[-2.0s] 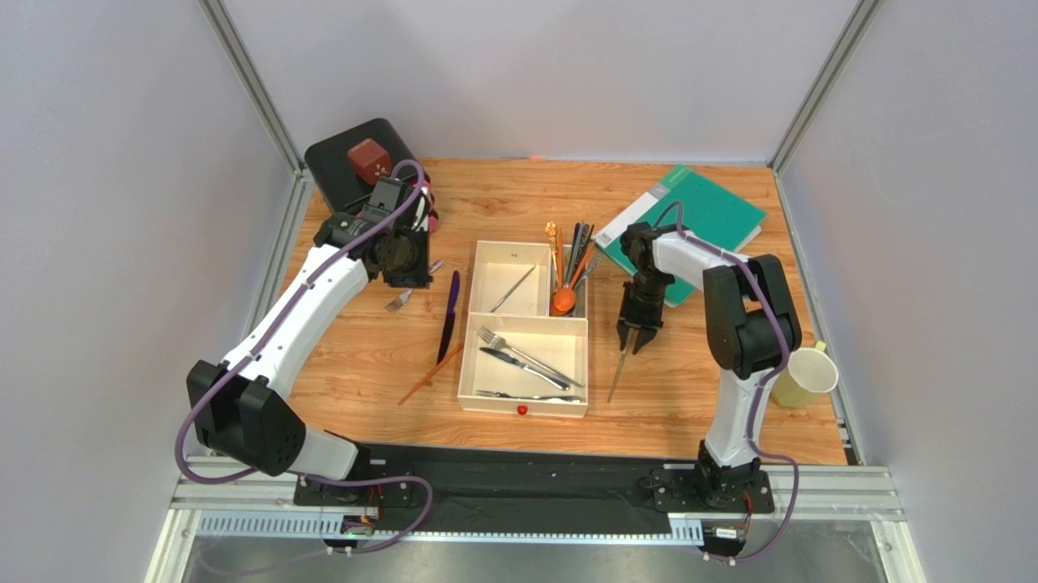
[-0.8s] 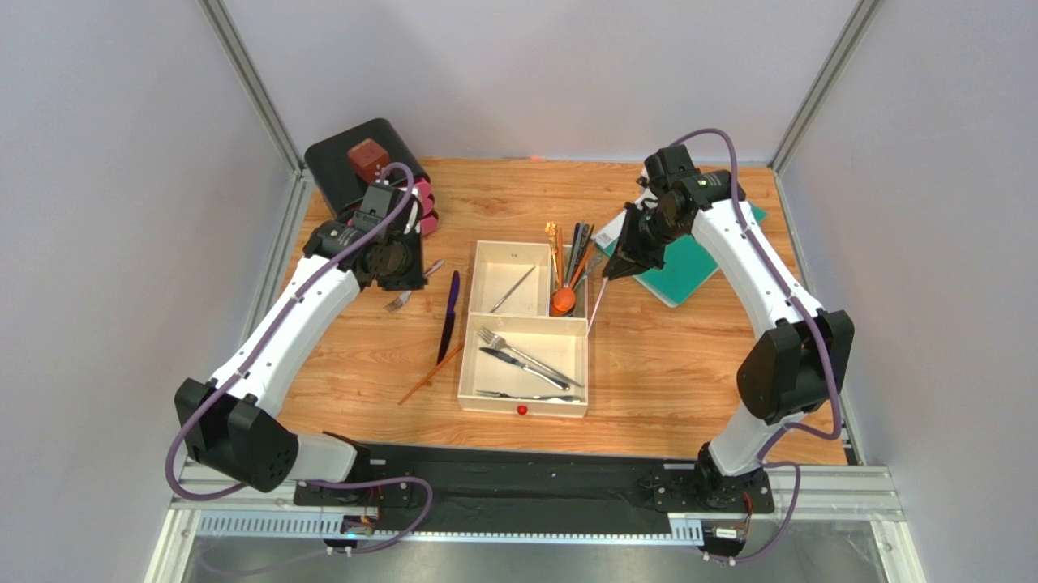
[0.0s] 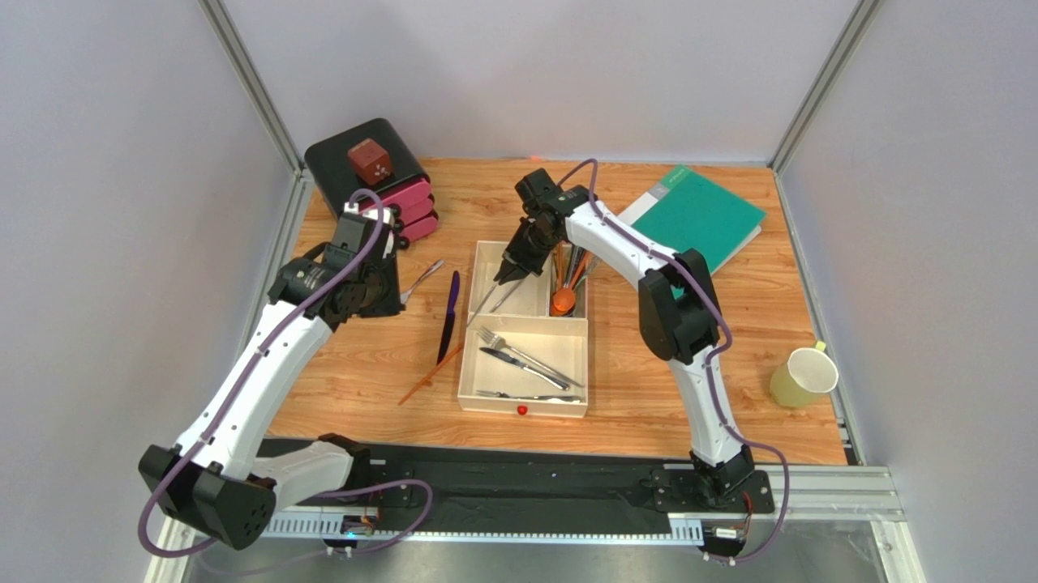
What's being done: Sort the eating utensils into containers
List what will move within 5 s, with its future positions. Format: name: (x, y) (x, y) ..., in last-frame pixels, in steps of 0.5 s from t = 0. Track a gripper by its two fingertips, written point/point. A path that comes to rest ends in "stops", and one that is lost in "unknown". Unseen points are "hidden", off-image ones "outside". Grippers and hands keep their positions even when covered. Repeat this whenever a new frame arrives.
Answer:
beige chopstick: (490, 293) (499, 285) (509, 287) stops
robot's left gripper: (394, 305)/(396, 305) (385, 318)/(388, 318) (388, 318)/(395, 318) (416, 325)/(422, 327) (427, 359)/(438, 361) (433, 361)/(441, 362) (436, 367)/(442, 368) (437, 371)/(437, 371) (434, 363)/(442, 364) (434, 368)/(441, 369) (436, 375)/(440, 376)
robot's right gripper: (502, 279)/(502, 279) (515, 271)/(515, 271) (514, 272)/(522, 279) (536, 256)/(552, 269) (566, 283)/(582, 297) (587, 285)/(602, 300) (597, 263)/(610, 279) (636, 254)/(645, 271) (638, 242)/(646, 258) (647, 250)/(654, 267) (647, 254)/(653, 270)

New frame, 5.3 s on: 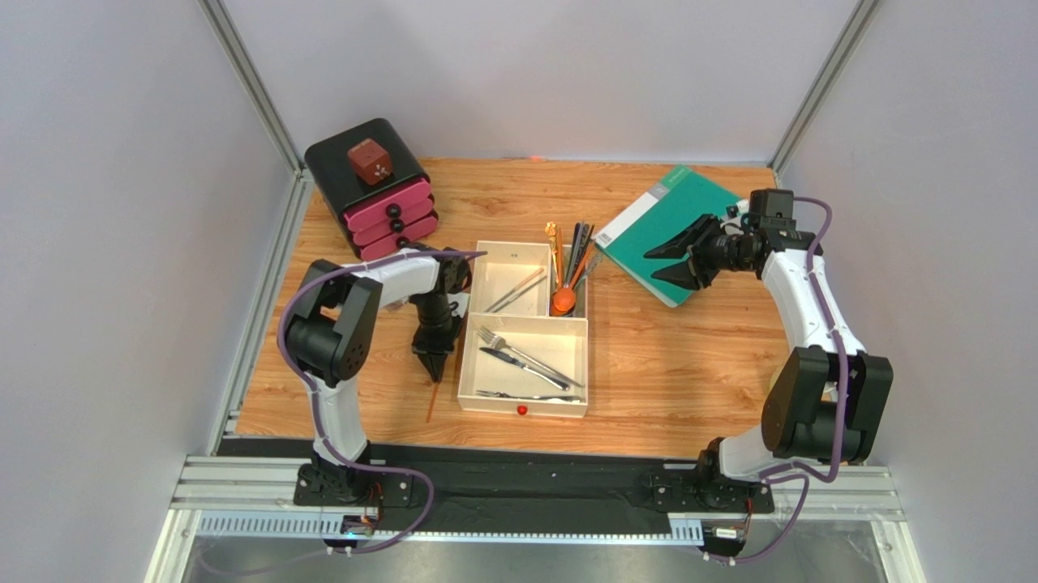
orange chopstick: (438, 381) (435, 368) (428, 341) (466, 287) (496, 279) (506, 284) stops
robot's left gripper: (440, 380)/(440, 380) (439, 366)/(439, 366) (433, 336)/(433, 336) (476, 263)/(476, 263) (496, 278)/(496, 278) (502, 286)/(502, 286) (502, 301)/(504, 302) (468, 263)/(476, 266) (438, 303)/(449, 305) (444, 309)/(455, 310) (448, 301)/(459, 302)
robot's right gripper: (646, 255)/(653, 272) (646, 255)/(652, 272) (644, 264)/(650, 280) (641, 278)/(646, 295) (639, 284)/(645, 301) (639, 287)/(645, 303) (630, 287)/(637, 304) stops

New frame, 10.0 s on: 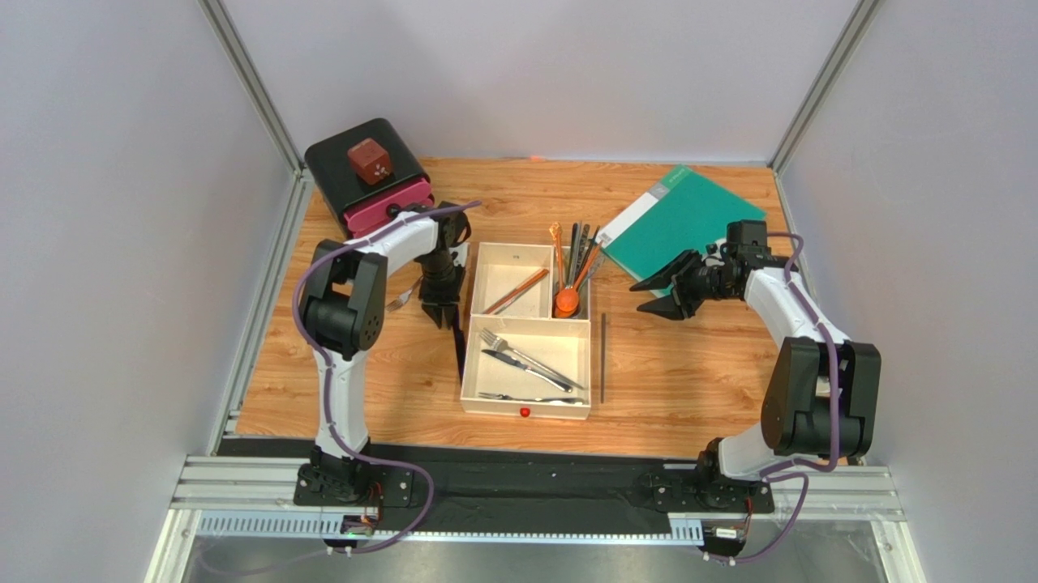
dark grey chopstick: (603, 358) (603, 358) (603, 358) (603, 358) (617, 373) (578, 310) (510, 287) stops
robot's left gripper: (443, 326)/(449, 327) (436, 304)/(444, 304) (426, 298)/(434, 298) (418, 309)/(427, 309) (416, 307)/(425, 307) (409, 303)/(418, 303) (381, 299)/(390, 298) (373, 298)/(381, 297) (372, 298)/(380, 297) (373, 298)/(383, 297) (394, 274)/(410, 275)
robot's right gripper: (632, 289)/(638, 306) (627, 320)/(644, 334) (610, 347)/(627, 354) (600, 336)/(617, 340) (617, 347)/(617, 347) (600, 286)/(600, 286) (513, 256)/(513, 256) (520, 271)/(520, 271) (533, 275)/(533, 275) (523, 261)/(529, 269) (516, 254)/(523, 267)

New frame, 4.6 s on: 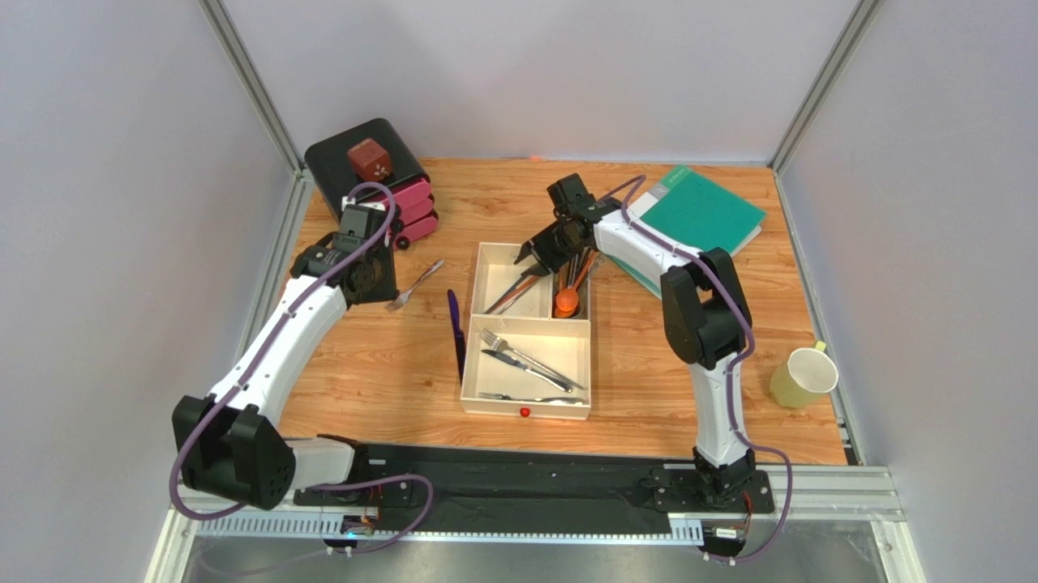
small silver fork: (414, 287) (414, 287) (414, 287) (414, 287) (414, 287) (416, 289) (427, 297) (428, 306) (435, 298) hidden hidden
robot's left gripper: (375, 294)/(387, 293) (400, 277)/(416, 279) (402, 282)/(418, 286) (402, 276)/(418, 280) (412, 277)/(427, 281) (415, 284)/(428, 287) (425, 298)/(428, 299) (431, 310)/(431, 310) (452, 296)/(452, 296) (494, 336)/(494, 336) (540, 340)/(540, 340)
robot's right gripper: (518, 262)/(524, 271) (535, 222)/(541, 238) (580, 229)/(584, 246) (588, 226)/(591, 242) (590, 230)/(592, 245) (591, 229)/(593, 244) (591, 236)/(593, 250) (591, 239)/(592, 253) (592, 262)/(595, 275) (616, 279)/(619, 291) (625, 309)/(627, 320)

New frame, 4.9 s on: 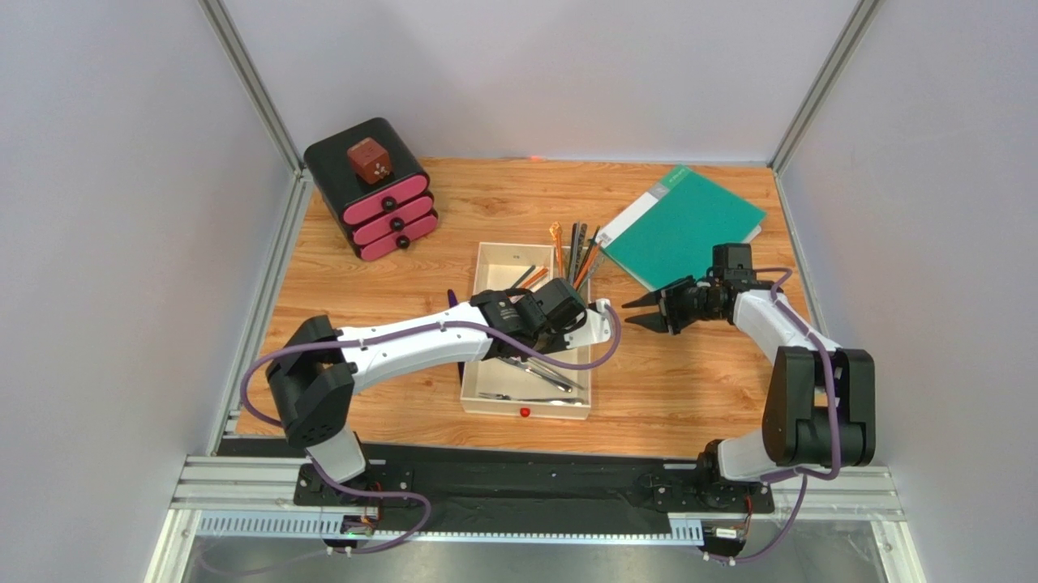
robot's left gripper: (535, 335)/(535, 335) (535, 355)/(535, 355) (528, 341)/(528, 346) (517, 314)/(526, 332) (438, 291)/(454, 293) (448, 327)/(464, 327) (449, 324)/(462, 324) (453, 329)/(453, 329) (444, 334)/(446, 335) (448, 330)/(456, 330) (451, 329)/(459, 330)

